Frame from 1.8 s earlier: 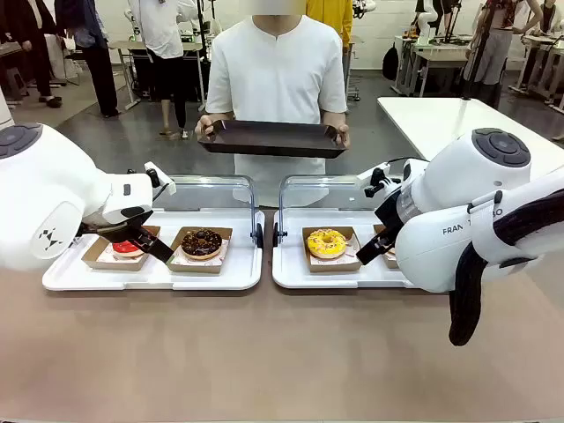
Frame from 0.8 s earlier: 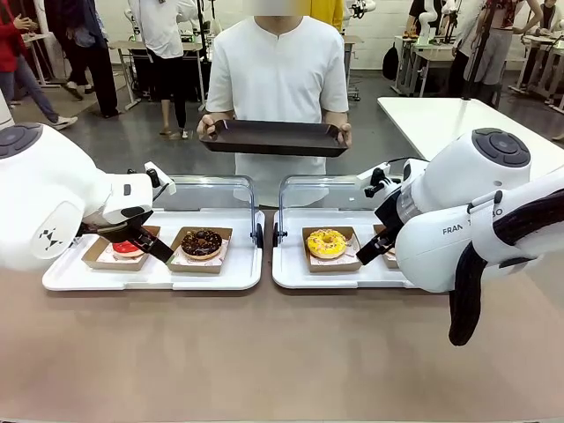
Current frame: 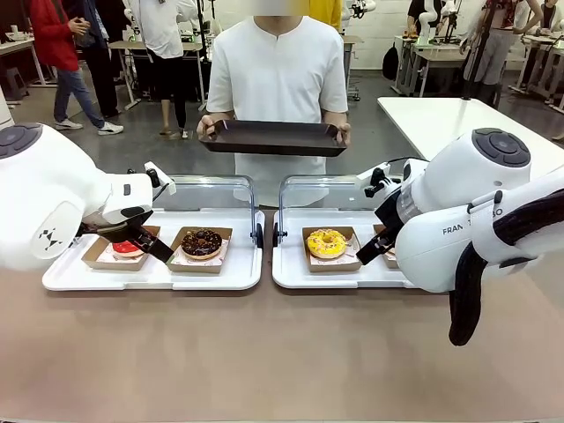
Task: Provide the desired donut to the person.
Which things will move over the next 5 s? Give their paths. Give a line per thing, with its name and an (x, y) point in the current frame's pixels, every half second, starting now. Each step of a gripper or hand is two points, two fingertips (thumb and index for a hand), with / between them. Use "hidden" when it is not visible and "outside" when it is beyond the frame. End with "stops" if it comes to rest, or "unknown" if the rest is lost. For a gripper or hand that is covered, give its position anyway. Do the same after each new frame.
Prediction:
hand on the left: (213, 129)/(206, 138) (213, 129)/(206, 138) (213, 129)/(206, 138) (213, 129)/(206, 138) (215, 128)/(208, 138) (216, 128)/(209, 138) (218, 128)/(211, 137) (219, 127)/(211, 137) (217, 127)/(210, 137) (217, 126)/(210, 137) (214, 113)/(204, 124)
hand on the right: (338, 134)/(344, 145) (338, 134)/(344, 145) (338, 133)/(344, 144) (339, 133)/(344, 144) (340, 132)/(345, 143) (341, 132)/(346, 142) (343, 132)/(347, 142) (344, 131)/(348, 141) (342, 130)/(347, 140) (342, 124)/(346, 138) (342, 121)/(346, 137)
robot's left gripper: (169, 260)/(140, 241) (148, 240)/(117, 222) (124, 187)/(84, 172) (123, 190)/(83, 175) (127, 190)/(89, 177) (101, 149)/(95, 147) (44, 158)/(61, 152) (12, 166)/(29, 155) (3, 158)/(20, 144) stops
robot's right gripper: (392, 240)/(362, 260) (405, 220)/(372, 240) (427, 161)/(383, 173) (429, 155)/(384, 166) (430, 148)/(386, 158) (458, 113)/(437, 108) (487, 148)/(493, 146) (547, 126)/(555, 128) (561, 129)/outside (556, 132)/outside (558, 134)/outside

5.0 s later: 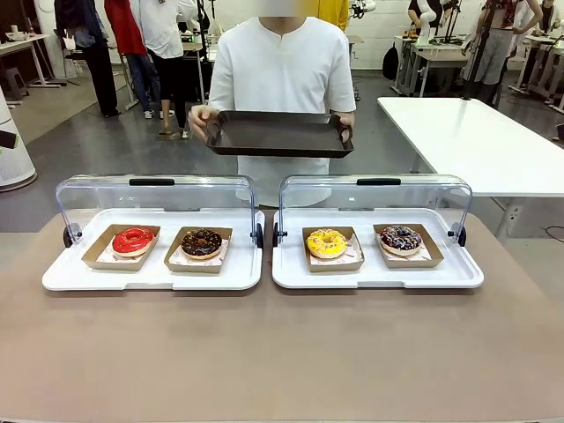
black serving tray: (279, 134) (281, 132) (281, 128) (277, 125) (271, 126) (265, 128) (269, 128) (276, 128) (278, 129) stops
hand on the left: (214, 113)/(204, 124) (195, 80)/(186, 86) (196, 114)/(189, 133) (202, 147)/(196, 178) (197, 148)/(192, 179) (193, 147)/(191, 178) (200, 147)/(200, 176) (207, 146)/(206, 174) (208, 146)/(207, 174) stops
hand on the right: (342, 121)/(346, 137) (343, 119)/(347, 136) (342, 114)/(346, 131) (338, 110)/(343, 128) (332, 110)/(337, 129) (327, 111)/(332, 130) (330, 112)/(336, 131) (338, 111)/(343, 131) (340, 112)/(345, 131) stops
robot's left gripper: (0, 160)/(17, 146) outside/(16, 145) outside/(16, 146) outside/(16, 146) outside/(16, 146) outside/(16, 146) outside/(16, 146) (0, 160)/(17, 146) (63, 200)/(76, 172) (125, 261)/(144, 228) (149, 272)/(164, 241)

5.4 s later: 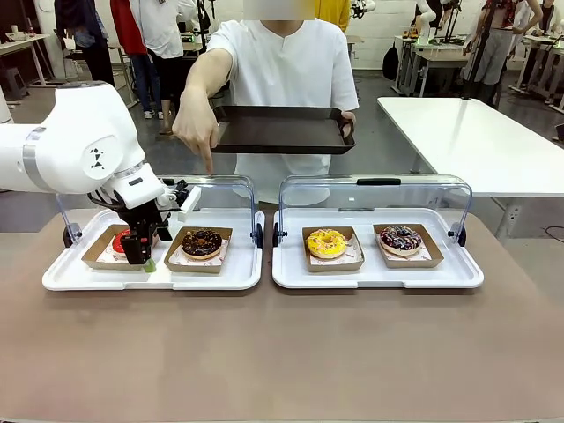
chocolate donut in cardboard box: (199, 249) (199, 249) (199, 249) (199, 249) (199, 249) (199, 249) (199, 249) (196, 248) (191, 247) (180, 235) (166, 206)
hand on the left: (213, 146)/(211, 174) (213, 146)/(211, 174) (214, 146)/(211, 174) (213, 146)/(211, 174) (211, 146)/(211, 174) (213, 148)/(211, 174) (214, 149)/(212, 174) (212, 136)/(209, 160) (210, 119)/(206, 141) (209, 116)/(203, 132) (211, 128)/(204, 137)
robot's left gripper: (152, 271)/(167, 242) (152, 272)/(167, 242) (155, 281)/(172, 252) (162, 280)/(178, 252) (164, 279)/(179, 253) (170, 277)/(176, 265) (171, 274)/(174, 269) (172, 273)/(173, 271) (172, 267)/(172, 266) (139, 261)/(140, 260) (123, 223)/(123, 222)

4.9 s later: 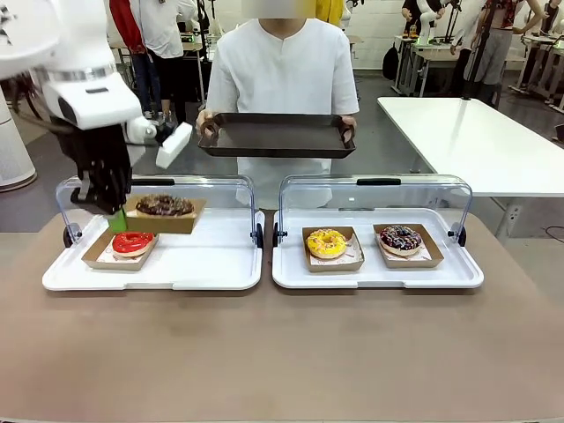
chocolate donut in cardboard box: (164, 213) (174, 175) (176, 177) (178, 178) (183, 171) (207, 134) (232, 118) (232, 128) (231, 138) stops
black serving tray: (277, 136) (277, 136) (272, 143) (267, 149) (265, 151) (265, 150) stops
hand on the left: (211, 130)/(203, 137) (214, 123)/(208, 135) (205, 127)/(197, 142) (197, 132)/(188, 148) (193, 135)/(185, 150) stops
hand on the right: (344, 119)/(348, 137) (345, 119)/(349, 138) (343, 124)/(349, 145) (342, 129)/(348, 151) (341, 130)/(347, 153) (340, 130)/(347, 153) (339, 128)/(346, 150) stops
robot's left gripper: (121, 234)/(121, 234) (135, 191)/(136, 190) (141, 191)/(142, 191) (142, 191)/(142, 191) (142, 190)/(143, 190) (168, 141)/(169, 140) (202, 128)/(202, 127) (205, 137)/(205, 136) (206, 153)/(207, 149) (202, 155)/(206, 140) (202, 155)/(206, 139)

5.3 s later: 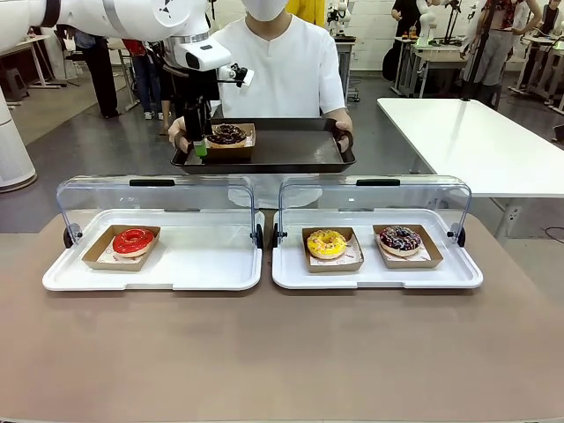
chocolate donut in cardboard box: (227, 140) (224, 141) (220, 142) (225, 135) (230, 129) (241, 130) (243, 137) (243, 139) (242, 139) (239, 140) (235, 140)
black serving tray: (264, 145) (261, 146) (259, 147) (263, 141) (266, 135) (274, 135) (276, 141) (276, 143) (274, 144) (270, 144) (268, 145)
hand on the left: (190, 131)/(184, 148) (188, 132)/(182, 149) (185, 132)/(179, 149) (190, 126)/(184, 142) (196, 119)/(189, 136) (208, 125)/(203, 137) (213, 133)/(207, 143) (215, 130)/(209, 145) (216, 128)/(208, 145) (214, 130)/(205, 147) (212, 130)/(203, 148)
hand on the right: (337, 124)/(344, 147) (334, 124)/(341, 147) (330, 124)/(338, 147) (333, 120)/(341, 141) (336, 115)/(343, 136) (337, 119)/(343, 137) (337, 125)/(342, 143) (337, 127)/(342, 145) (335, 128)/(341, 145) (334, 127)/(337, 146) (352, 98)/(361, 103)
robot's left gripper: (201, 154)/(206, 135) (178, 148)/(187, 130) (101, 184)/(120, 159) (74, 194)/(93, 165) (76, 194)/(95, 165) (76, 194)/(95, 166) (33, 176)/(63, 157) outside/(8, 161) outside stops

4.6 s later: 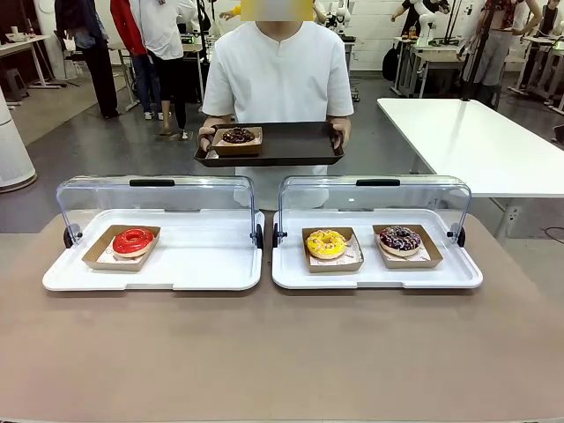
chocolate donut in cardboard box: (238, 140) (234, 140) (233, 140) (230, 143) (227, 145) (222, 145) (223, 146) (226, 145) (231, 144) stops
black serving tray: (270, 145) (267, 145) (264, 145) (260, 148) (256, 150) (253, 151) (253, 151) (256, 151) (261, 150) (264, 149) (265, 149)
hand on the left: (213, 130)/(204, 147) (211, 130)/(203, 148) (210, 130)/(200, 147) (208, 131)/(196, 149) (204, 134)/(194, 152) (199, 134)/(189, 152) (199, 135)/(189, 152) (203, 134)/(193, 152) (209, 132)/(197, 150) (211, 130)/(200, 149) (212, 130)/(202, 149)
hand on the right: (334, 127)/(337, 146) (356, 91)/(367, 93) (332, 100)/(340, 111) (322, 150)/(330, 178) (322, 148)/(325, 175) (320, 148)/(323, 177) (318, 148)/(321, 176) (318, 147)/(321, 174) (320, 145)/(322, 172) stops
robot's right gripper: (558, 134)/outside (558, 134)/outside (558, 134)/outside (558, 134)/outside (558, 134)/outside (558, 134)/outside (529, 136)/(537, 142) (430, 179)/(430, 197) (407, 222)/(412, 247) (408, 217)/(413, 242) (402, 220)/(409, 246)

